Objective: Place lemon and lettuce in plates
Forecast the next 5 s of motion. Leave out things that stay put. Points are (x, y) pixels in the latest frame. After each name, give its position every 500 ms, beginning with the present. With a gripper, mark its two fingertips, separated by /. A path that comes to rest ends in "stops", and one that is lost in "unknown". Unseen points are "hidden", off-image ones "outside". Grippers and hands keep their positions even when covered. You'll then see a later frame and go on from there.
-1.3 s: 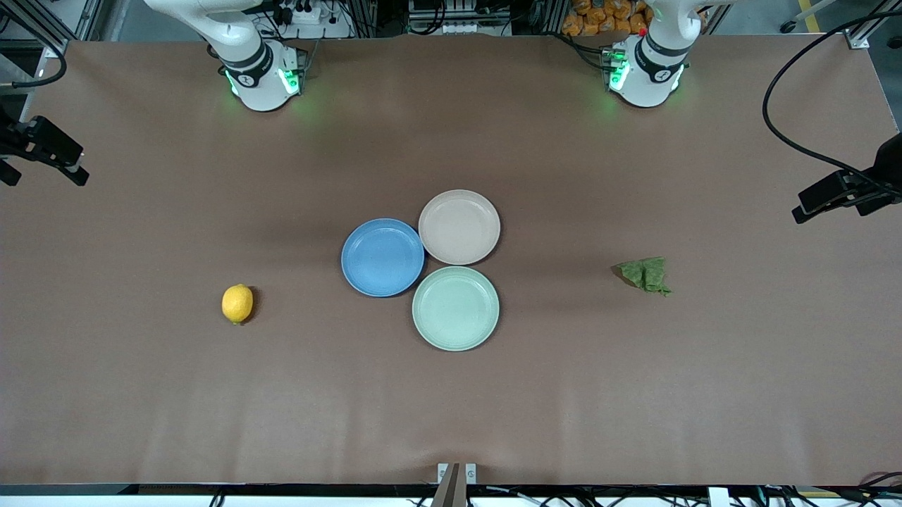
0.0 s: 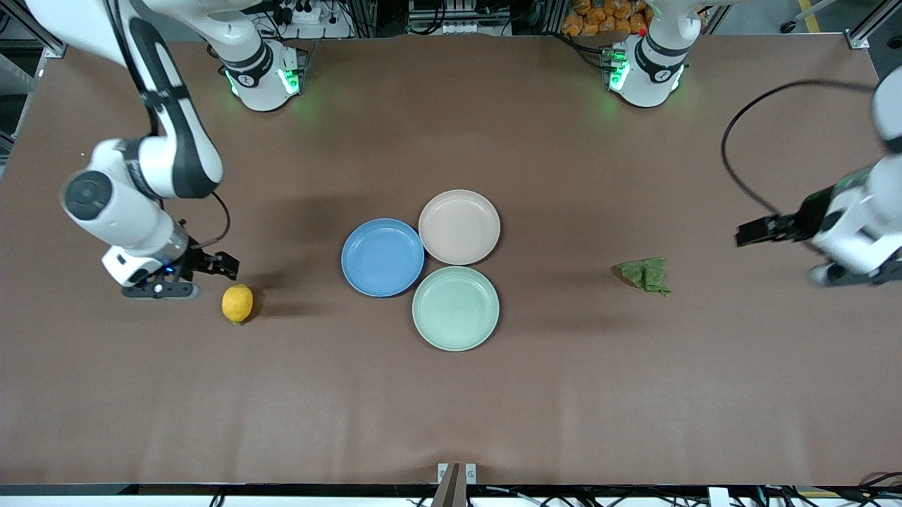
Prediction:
yellow lemon: (238, 303) (238, 303) (238, 303) (238, 303) (240, 303) (261, 312) (288, 312) (338, 280) (388, 249) stops
green lettuce leaf: (645, 275) (645, 275) (645, 275) (645, 275) (646, 275) (650, 274) (642, 268) (584, 241) (525, 214) (474, 204) (453, 210)
robot's left gripper: (735, 244)/(785, 239) (661, 282)/(702, 280) (638, 286)/(676, 284) (632, 287)/(667, 284) (632, 286)/(664, 284) (645, 286)/(656, 286) (646, 280)/(647, 280) (601, 255)/(602, 255) (528, 226)/(529, 226) (474, 218)/(475, 218) (455, 223)/(456, 223)
robot's right gripper: (193, 278)/(233, 277) (219, 294)/(256, 295) (222, 297)/(259, 297) (224, 299)/(260, 300) (222, 299)/(257, 300) (222, 305)/(246, 306) (293, 304)/(318, 306) (378, 254)/(402, 257) (378, 245)/(401, 249) (359, 247)/(395, 255) (257, 245)/(305, 255)

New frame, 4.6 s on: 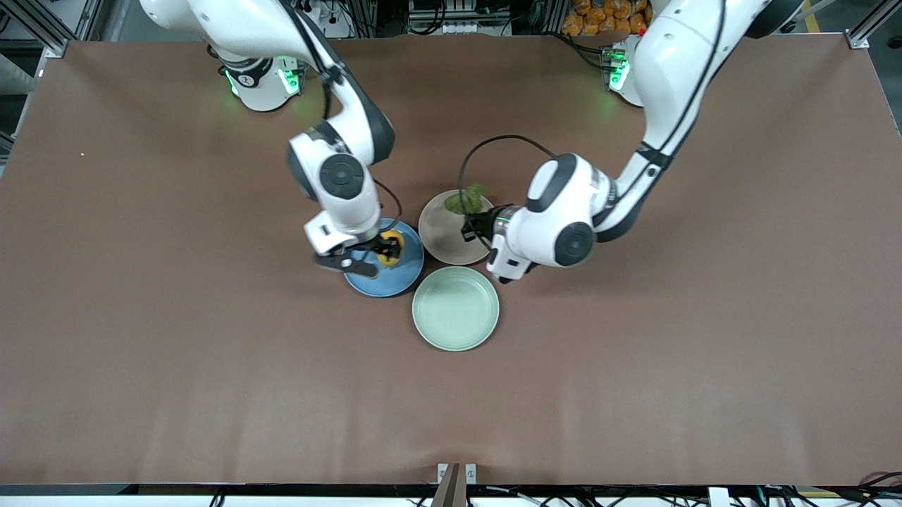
green lettuce leaf: (467, 203) (451, 212) stops
robot's left gripper: (468, 218)/(468, 217) (455, 226)/(456, 226) (448, 233)/(463, 225) (466, 254)/(501, 242) (537, 275)/(579, 266) (626, 287)/(673, 279) (696, 270)/(749, 262) (752, 243)/(809, 233) (781, 224)/(837, 212) stops
robot's right gripper: (347, 247)/(385, 257) (240, 248)/(289, 258) (138, 256)/(191, 266) (49, 247)/(101, 265) (2, 242)/(54, 260) outside/(46, 254) (6, 226)/(62, 238) (18, 205)/(77, 211) (27, 185)/(89, 184) (43, 188)/(104, 181) (60, 193)/(119, 184)

